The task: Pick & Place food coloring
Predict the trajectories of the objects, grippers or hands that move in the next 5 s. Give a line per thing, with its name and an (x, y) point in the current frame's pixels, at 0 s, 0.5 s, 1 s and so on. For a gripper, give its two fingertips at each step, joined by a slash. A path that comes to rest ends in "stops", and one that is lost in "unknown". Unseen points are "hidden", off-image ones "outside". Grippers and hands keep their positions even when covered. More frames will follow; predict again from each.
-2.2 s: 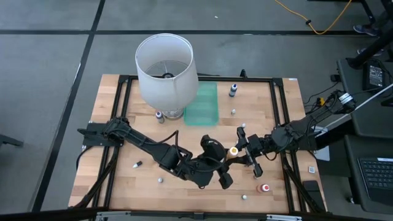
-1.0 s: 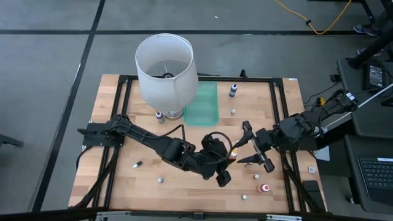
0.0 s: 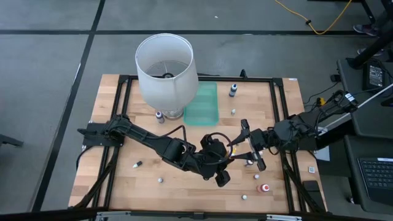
yellow food coloring bottle: (228, 154) (226, 154) (225, 142) (219, 105) (215, 90) (212, 85) (209, 86) (210, 87) stops
robot's left gripper: (231, 155)/(233, 159) (229, 154)/(232, 159) (207, 163)/(214, 174) (182, 160)/(190, 170) (179, 157)/(187, 167) (179, 156)/(188, 165) (179, 156)/(188, 165) (179, 156)/(188, 165) (179, 156)/(188, 165) (179, 156)/(188, 165) (175, 145)/(183, 156)
robot's right gripper: (230, 157)/(227, 146) (230, 155)/(228, 149) (226, 139)/(225, 133) (218, 102)/(220, 97) (214, 86)/(216, 82) (210, 83)/(212, 80) (207, 82)/(208, 78) (208, 83)/(210, 79) (208, 84)/(210, 80) (207, 86)/(210, 81) (210, 74)/(213, 69)

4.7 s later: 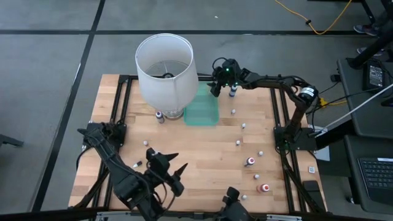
robot's left gripper: (178, 154)/(187, 163) (166, 138)/(174, 150) (132, 123)/(134, 139) (129, 134)/(129, 147) (137, 136)/(139, 147) (149, 128)/(155, 135) (152, 122)/(160, 127) (154, 125)/(163, 128) (156, 123)/(165, 123) (157, 121)/(166, 121) (155, 125)/(164, 125)
robot's right gripper: (208, 83)/(211, 78) (212, 72)/(216, 66) (220, 75)/(222, 68) (222, 83)/(224, 75) (220, 90)/(222, 82) (220, 98)/(221, 89) (223, 100)/(223, 91) (229, 99)/(229, 90) (232, 99)/(232, 89) stops

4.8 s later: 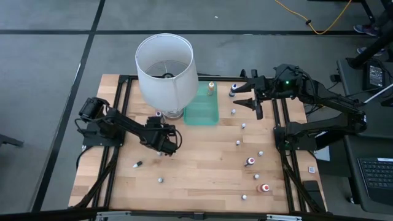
purple food coloring bottle: (160, 117) hidden hidden hidden hidden hidden (180, 143) (184, 155) stops
robot's left gripper: (156, 123)/(164, 123) (157, 125)/(166, 125) (157, 118)/(166, 118) (157, 115)/(166, 115) (160, 115)/(164, 114) (170, 125)/(174, 125) (181, 139)/(184, 142) (188, 152)/(190, 157) stops
robot's right gripper: (233, 102)/(232, 92) (232, 102)/(232, 93) (233, 103)/(232, 94) (233, 103)/(232, 94) (233, 104)/(232, 94) (234, 109)/(232, 100) (235, 134)/(230, 125) (208, 151)/(204, 142) (183, 156)/(181, 146) stops

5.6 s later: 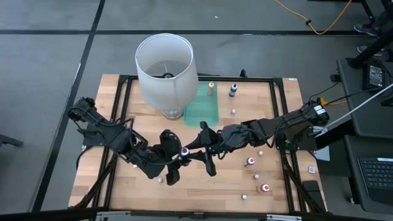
purple food coloring bottle: (185, 157) (195, 145) (205, 121) (214, 87) (220, 62) (212, 68) (205, 75) (200, 81) (201, 85) stops
robot's left gripper: (189, 153)/(191, 160) (177, 146)/(182, 160) (160, 134)/(167, 149) (157, 129)/(165, 143) (154, 125)/(161, 139) (154, 122)/(161, 136) (152, 120)/(160, 133) stops
robot's right gripper: (184, 157)/(183, 151) (188, 151)/(188, 145) (213, 117)/(216, 112) (223, 83)/(226, 79) (217, 58)/(219, 53) (202, 68)/(204, 64) (197, 75)/(198, 71) (197, 79)/(198, 76) (198, 83)/(199, 80) (198, 84)/(199, 80) (199, 86)/(200, 82)

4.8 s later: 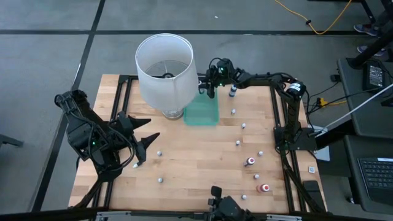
robot's left gripper: (152, 120)/(160, 133) (152, 120)/(160, 132) (152, 120)/(160, 132) (152, 120)/(160, 133) (143, 118)/(150, 131) (142, 133)/(148, 146) (143, 160)/(150, 171) (150, 179)/(157, 188) (154, 182)/(161, 191) (158, 176)/(165, 185) (159, 175)/(167, 184)
robot's right gripper: (199, 85)/(199, 82) (200, 85)/(201, 81) (201, 86)/(202, 82) (199, 79)/(200, 75) (217, 63)/(219, 58) (232, 82)/(235, 77) (229, 99)/(232, 93) (229, 104)/(231, 98) (225, 112)/(227, 105) (222, 112)/(224, 107) (222, 113)/(224, 108)

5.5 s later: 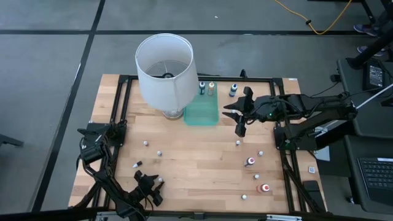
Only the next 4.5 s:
small white-capped dropper bottle: (160, 180) (163, 182) (165, 184) (168, 175) (172, 171) (175, 166) (178, 159) (179, 155) (180, 155) (186, 152)
robot's left gripper: (160, 176)/(165, 182) (164, 185)/(165, 186) (167, 187)/(168, 190) (169, 175)/(170, 178) (172, 173)/(173, 175) (175, 168)/(175, 171) (179, 160)/(180, 162) (180, 157)/(181, 160) (180, 156)/(181, 159) (168, 151)/(172, 161)
robot's right gripper: (222, 113)/(224, 108) (221, 127)/(221, 122) (223, 141)/(220, 136) (213, 145)/(207, 135) (187, 157)/(185, 148) (180, 163)/(178, 154) (179, 162)/(178, 153) (179, 159)/(178, 153) (179, 157)/(179, 154) (186, 153)/(186, 150)

